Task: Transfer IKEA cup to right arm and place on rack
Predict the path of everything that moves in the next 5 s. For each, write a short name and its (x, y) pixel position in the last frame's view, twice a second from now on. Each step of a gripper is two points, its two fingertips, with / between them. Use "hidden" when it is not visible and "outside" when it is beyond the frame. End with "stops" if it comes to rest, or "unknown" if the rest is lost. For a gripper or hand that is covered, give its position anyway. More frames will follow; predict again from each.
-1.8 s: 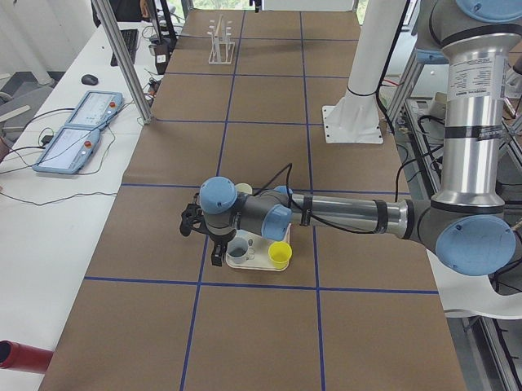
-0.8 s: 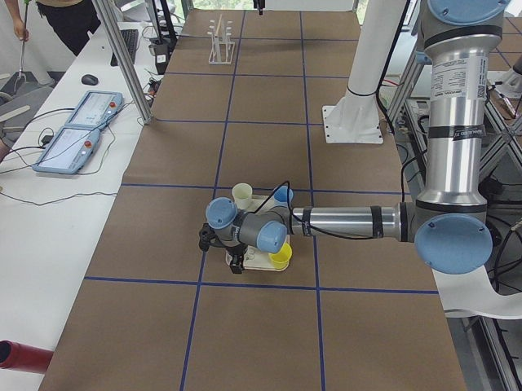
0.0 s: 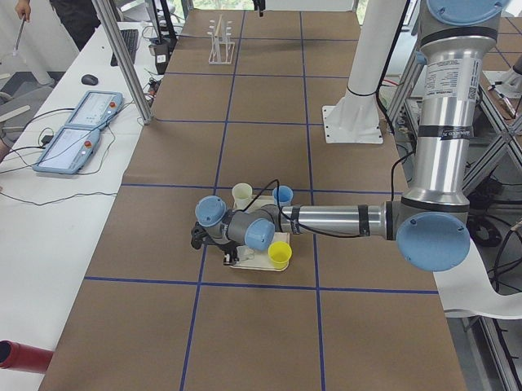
grey cup: (233, 248) (227, 244) (222, 204) (219, 160) (226, 123) (232, 95) (241, 79) (250, 64) (260, 58) (269, 52) (267, 49)
robot's left gripper: (236, 259)/(238, 249) (232, 252)/(232, 251) (220, 227)/(220, 226) (222, 166)/(222, 166) (233, 126)/(232, 126) (239, 99)/(239, 98) (243, 82)/(243, 81) (258, 72)/(257, 72) (271, 60)/(271, 60) (278, 56)/(278, 56) (282, 54)/(281, 53)
robot's right gripper: (262, 17)/(257, 12) (262, 18)/(257, 12) (265, 20)/(260, 17) (255, 19)/(254, 18) (235, 20)/(238, 20) (226, 31)/(231, 30) (231, 44)/(237, 49) (246, 38)/(249, 51) (261, 33)/(263, 52) (266, 33)/(267, 53) (269, 36)/(270, 56)

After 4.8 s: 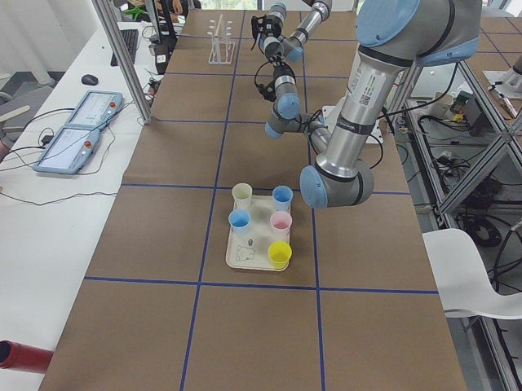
grey cup: (273, 49) (261, 49) (249, 50) (237, 50) (219, 41) (220, 34) (226, 27) (229, 25) (229, 28) (229, 31) (229, 38)
robot's left gripper: (280, 55)/(280, 54) (282, 54)/(282, 54) (279, 59)/(271, 51) (262, 77)/(250, 62) (239, 103)/(233, 83) (211, 136)/(209, 114) (205, 163)/(207, 142) (206, 165)/(208, 143) (206, 163)/(208, 141) (206, 163)/(208, 141) (203, 177)/(206, 156)
robot's right gripper: (268, 34)/(269, 55) (269, 37)/(270, 56) (267, 38)/(268, 52) (236, 42)/(236, 52) (212, 38)/(213, 40) (219, 25)/(218, 20) (230, 27)/(229, 21) (232, 28)/(231, 22) (229, 29)/(229, 23) (226, 32)/(226, 26) (227, 35)/(226, 27)

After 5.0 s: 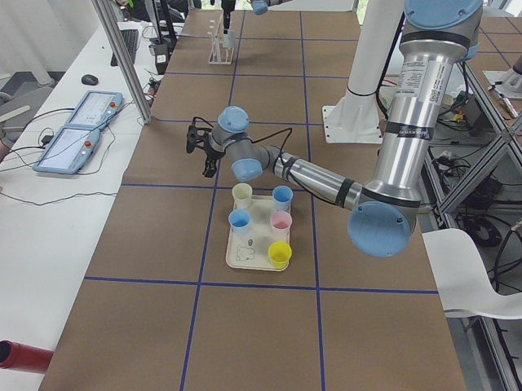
light blue cup: (239, 222) (239, 222) (239, 222) hidden hidden hidden (221, 172) (236, 133) (250, 95) (263, 64) (271, 50)
robot's left gripper: (203, 178)/(205, 157) (209, 202)/(212, 181) (235, 227)/(237, 206) (244, 237)/(245, 218) (244, 231)/(245, 224) (243, 208)/(243, 207) (224, 178)/(224, 177) (233, 133)/(233, 132) (251, 95)/(251, 95) (268, 73)/(268, 72) (278, 56)/(277, 55)
robot's right gripper: (227, 35)/(226, 27) (224, 34)/(224, 26) (223, 34)/(224, 26) (224, 37)/(225, 30) (225, 38)/(226, 31) (227, 42)/(229, 35) (237, 60)/(240, 55) (245, 65)/(249, 65) (254, 52)/(257, 62) (258, 40)/(260, 57) (268, 37)/(269, 56)

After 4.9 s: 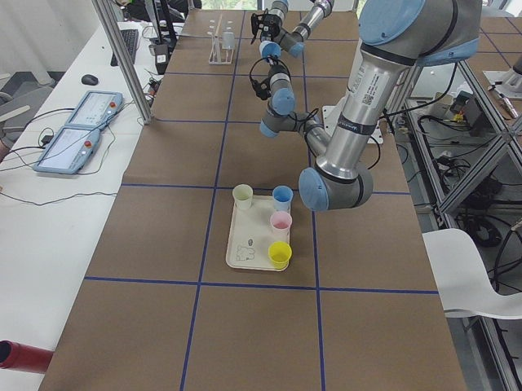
light blue cup: (270, 51) (273, 49) (275, 48) (266, 45) (243, 41) (220, 37) (222, 24) (224, 11) (228, 15) (229, 18) (229, 21)
robot's left gripper: (276, 58)/(275, 57) (281, 54)/(281, 53) (283, 55)/(282, 53) (274, 67)/(265, 52) (251, 96)/(244, 76) (221, 119)/(217, 96) (201, 138)/(199, 116) (196, 154)/(197, 133) (197, 158)/(198, 137) stops
robot's right gripper: (265, 37)/(266, 56) (272, 36)/(273, 56) (273, 39)/(273, 54) (261, 39)/(261, 53) (237, 50)/(236, 58) (220, 38)/(219, 40) (218, 20)/(217, 17) (225, 12)/(222, 6) (228, 17)/(225, 9) (228, 23)/(226, 15) (229, 26)/(226, 18)

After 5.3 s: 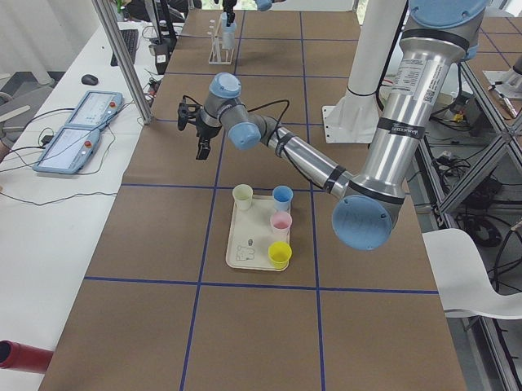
light blue cup: (229, 23) (229, 24) (229, 26) (229, 30) (229, 33) stops
cream cup: (243, 196) (243, 196) (243, 196) (243, 196) (243, 196) (243, 196) (243, 197) (243, 198) (241, 189) (240, 180) (241, 157)
yellow cup: (280, 254) (280, 254) (280, 254) (280, 254) (280, 254) (280, 254) (280, 254) (280, 254) (275, 250) (271, 245) (269, 243)
robot's left gripper: (199, 159)/(200, 138) (199, 159)/(200, 138) (199, 158)/(200, 138) (199, 158)/(200, 138) (198, 160)/(199, 139) (204, 184)/(208, 163) (218, 207)/(221, 188) (232, 209)/(233, 193) (242, 209)/(243, 195) (246, 197)/(246, 195) (235, 160)/(235, 159)
robot's right gripper: (229, 27)/(226, 18) (229, 27)/(226, 19) (230, 30)/(227, 21) (230, 31)/(227, 22) (230, 32)/(226, 20) (228, 33)/(224, 22) (227, 36)/(224, 26) (227, 38)/(225, 28) (227, 39)/(225, 29) (229, 38)/(227, 29) (236, 33)/(235, 27)

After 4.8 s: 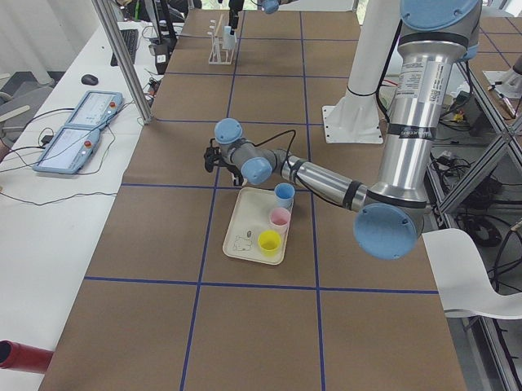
cream cup: (239, 175) (243, 139) (248, 103) (253, 67) (267, 55) (279, 47) (281, 47) (283, 46) (282, 45) (266, 44) (251, 43)
robot's left gripper: (242, 182)/(242, 181) (233, 138)/(233, 137) (246, 96)/(245, 95) (265, 70)/(265, 69) (280, 57)/(279, 56) (282, 59)/(282, 59) (283, 60)/(283, 59) (288, 57)/(288, 57) (291, 55)/(290, 54) (290, 56)/(287, 52) (265, 68)/(256, 51)
robot's right gripper: (233, 36)/(231, 28) (238, 33)/(238, 27) (242, 36)/(244, 36) (246, 31)/(249, 38) (257, 28)/(257, 41) (275, 31)/(274, 49) (283, 32)/(283, 52) (281, 33)/(280, 53) (280, 36)/(280, 52) (280, 37)/(279, 51) (261, 36)/(260, 49)

